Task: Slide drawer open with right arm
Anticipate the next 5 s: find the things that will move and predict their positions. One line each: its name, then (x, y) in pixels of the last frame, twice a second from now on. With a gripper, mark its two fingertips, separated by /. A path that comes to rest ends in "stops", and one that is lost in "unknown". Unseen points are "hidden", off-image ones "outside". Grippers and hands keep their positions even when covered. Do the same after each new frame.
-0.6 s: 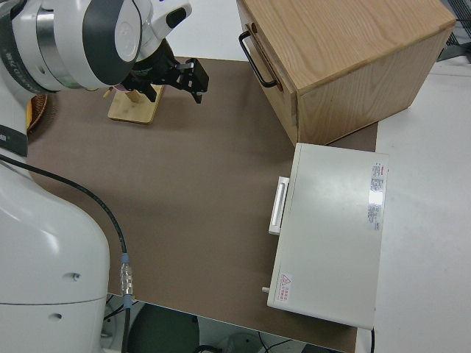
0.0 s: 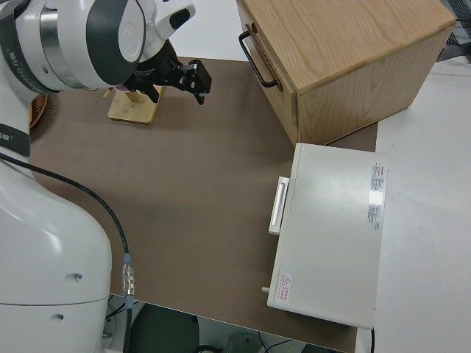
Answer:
black two-finger gripper: (201, 104)/(156, 102) (201, 92)/(161, 98) (201, 80)/(166, 94) (202, 66)/(173, 88) (206, 44)/(188, 73) (212, 37)/(203, 69) (218, 41)/(216, 72) (226, 42)/(230, 72) (238, 40)/(242, 70) (247, 41)/(251, 67) (249, 46)/(253, 62)

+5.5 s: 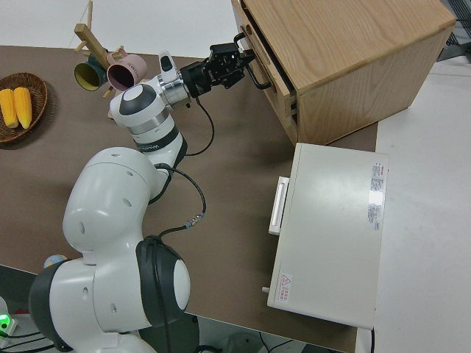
wooden drawer with black handle: (308, 44) (284, 55) (261, 65) (239, 75) (230, 79) (229, 80) stops
small green carton: hidden (255, 82) (239, 89) (214, 99) (205, 104) (204, 106) stops
black two-finger gripper: (251, 51)/(255, 57) (224, 63)/(228, 68) (199, 74)/(202, 79) (175, 83)/(177, 89) (161, 84)/(166, 94) (154, 81)/(161, 97) (147, 77)/(156, 101) (143, 78)/(149, 99) (139, 81)/(140, 95) (136, 85)/(131, 91) (169, 96)/(140, 96)

